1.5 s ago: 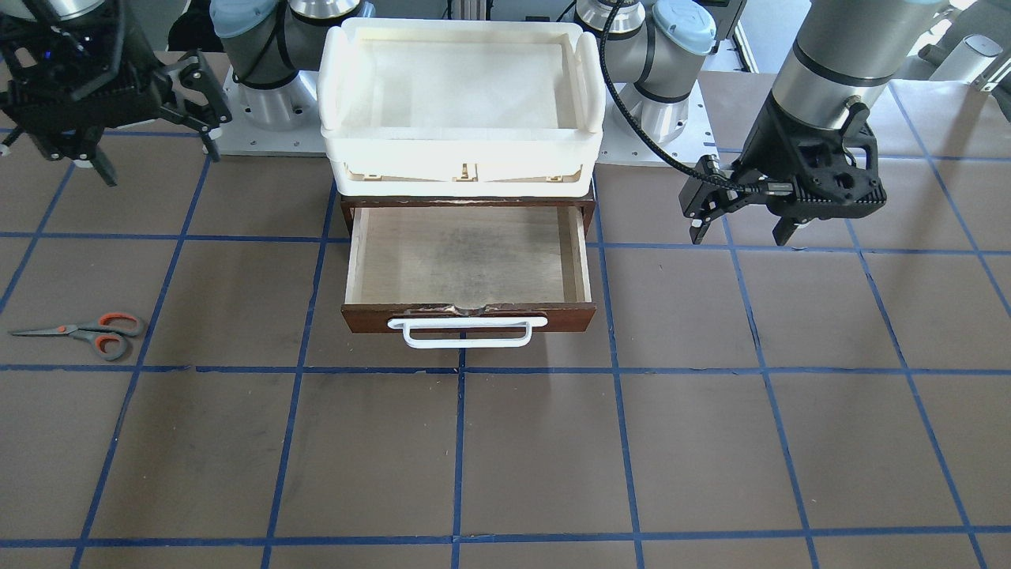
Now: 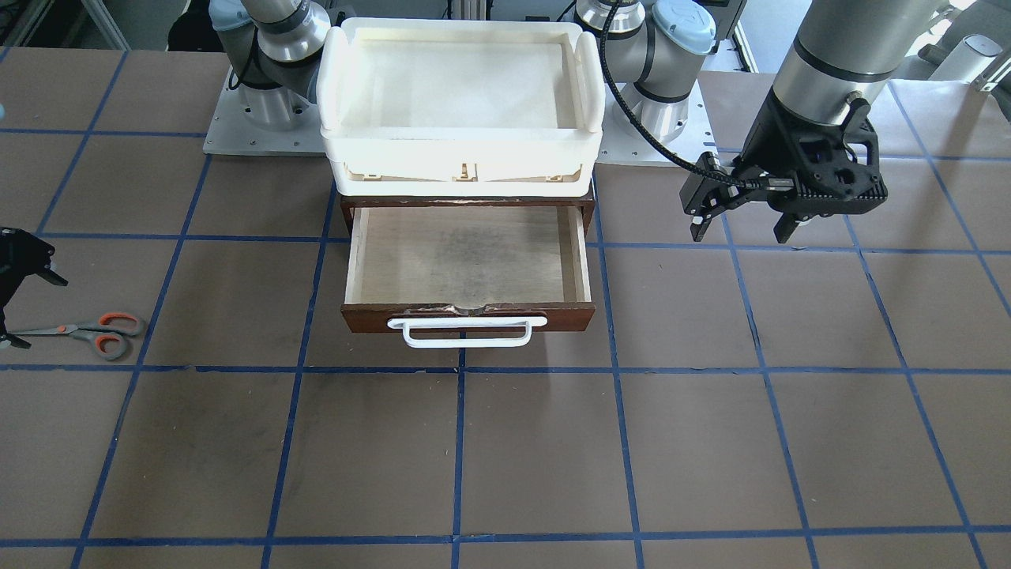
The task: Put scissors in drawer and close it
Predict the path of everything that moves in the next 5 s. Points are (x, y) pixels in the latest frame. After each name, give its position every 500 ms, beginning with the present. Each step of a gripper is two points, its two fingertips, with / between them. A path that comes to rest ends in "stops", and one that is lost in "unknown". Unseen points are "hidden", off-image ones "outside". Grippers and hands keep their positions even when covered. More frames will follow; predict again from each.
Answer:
scissors with orange and grey handles: (87, 333) (87, 333) (87, 333) (85, 335) (82, 336) (76, 337) (96, 332) (209, 308) (321, 283) (396, 272) (436, 273)
robot's right gripper: (66, 305)/(33, 359) (93, 311)/(67, 362) (97, 310)/(72, 360) (96, 311)/(72, 358) (90, 326)/(80, 346) (69, 330)/(59, 347) (78, 322)/(64, 341) (150, 286)/(137, 309) (359, 257)/(352, 278) (454, 253)/(451, 272) (474, 264)/(470, 282)

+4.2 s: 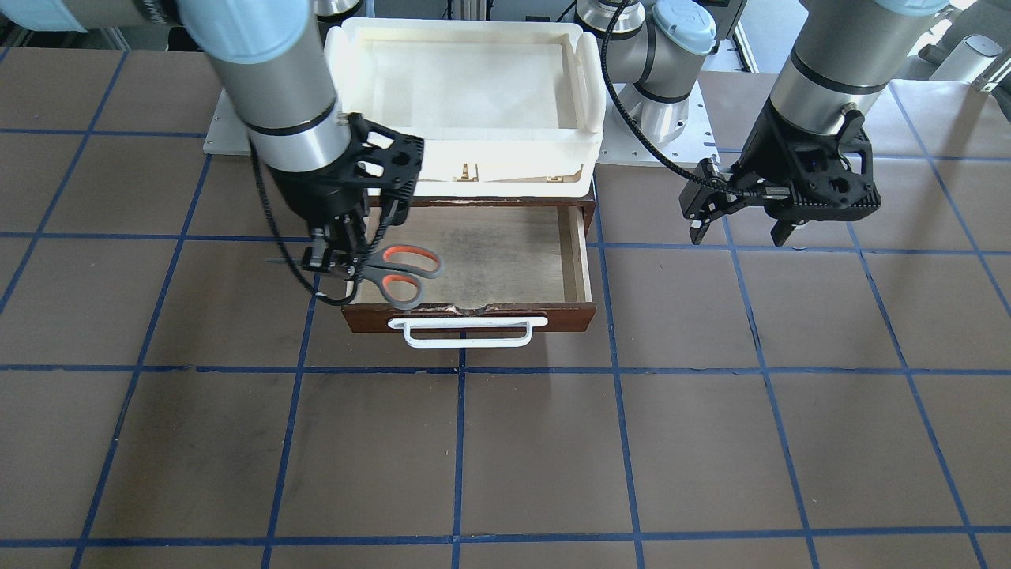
scissors with orange and grey handles: (374, 272) (415, 273) (455, 273) (475, 274) (476, 276) stops
robot's left gripper: (771, 240)/(696, 239) (770, 240)/(696, 239) (770, 234)/(695, 233) (769, 233)/(695, 232) (765, 235)/(692, 234) (767, 245)/(694, 244) (770, 241)/(698, 241) (769, 242)/(697, 242) (774, 244)/(702, 245) (785, 249)/(713, 252) (797, 275)/(722, 280)
robot's right gripper: (423, 251)/(418, 271) (473, 260)/(470, 279) (469, 264)/(466, 281) (471, 256)/(469, 273) (472, 260)/(470, 277) (475, 265)/(473, 282) (476, 268)/(474, 285) (476, 269)/(474, 288) (479, 252)/(472, 300) (456, 241)/(438, 296) (299, 223)/(239, 278)

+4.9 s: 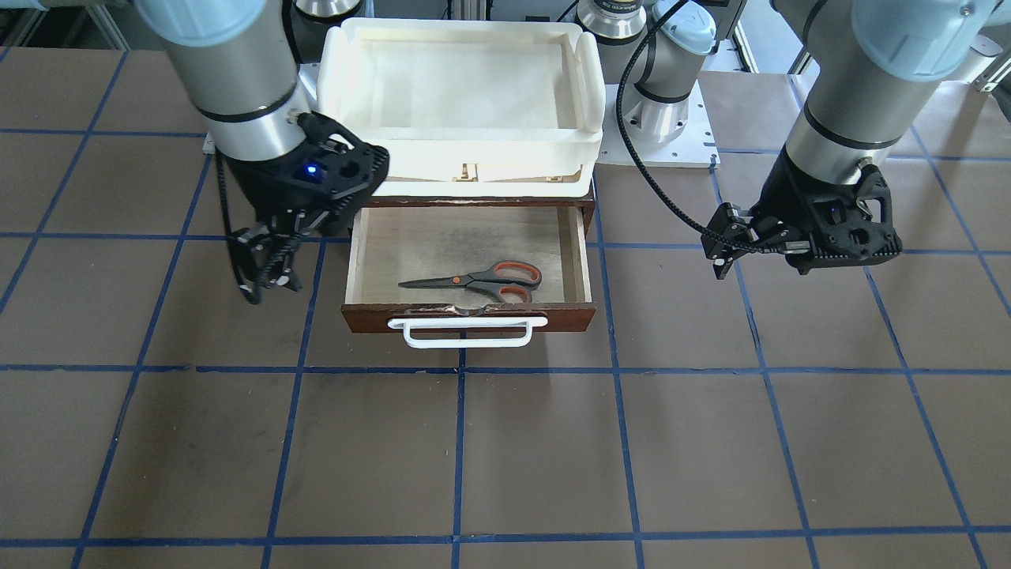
scissors with orange and grey handles: (479, 283) (479, 283) (479, 283) (479, 283) (479, 283) (479, 283) (479, 283) (479, 278) (479, 267) (479, 256) (479, 246)
wooden drawer with white handle: (468, 272) (468, 272) (468, 272) (468, 272) (468, 272) (468, 272) (468, 272) (468, 268) (468, 259) (469, 249) (469, 241)
robot's left gripper: (796, 271)/(721, 276) (754, 305)/(677, 310) (668, 341)/(592, 345) (587, 379)/(517, 386) (556, 388)/(490, 397) (551, 374)/(488, 383) (548, 356)/(485, 365) (550, 340)/(488, 349) (551, 323)/(489, 332) (553, 310)/(491, 319) (557, 298)/(497, 307)
robot's right gripper: (330, 225)/(278, 282) (250, 198)/(160, 222) (270, 175)/(178, 179) (265, 166)/(174, 171) (273, 165)/(184, 171) stops

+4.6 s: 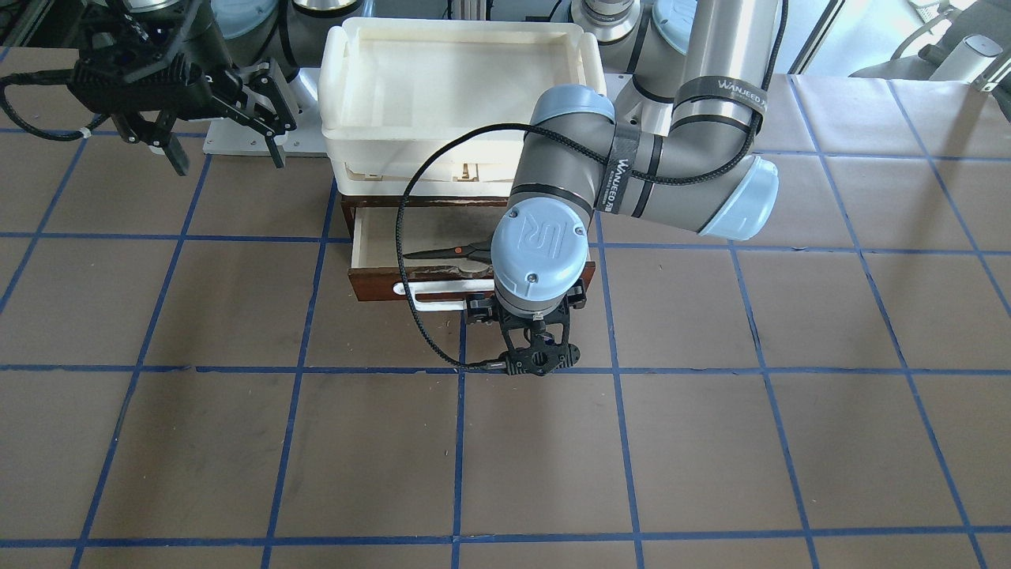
wooden drawer with white handle: (469, 247) (469, 239) (469, 232) (469, 224) (469, 218) (468, 216) stops
robot's left gripper: (554, 307)/(492, 316) (559, 291)/(498, 301) (562, 278)/(502, 287) (560, 268)/(501, 277) (559, 256)/(501, 267) (559, 250)/(501, 261) (559, 245)/(502, 255) (560, 241)/(502, 251) (560, 240)/(502, 250) (556, 270)/(496, 280) (593, 334)/(522, 340)

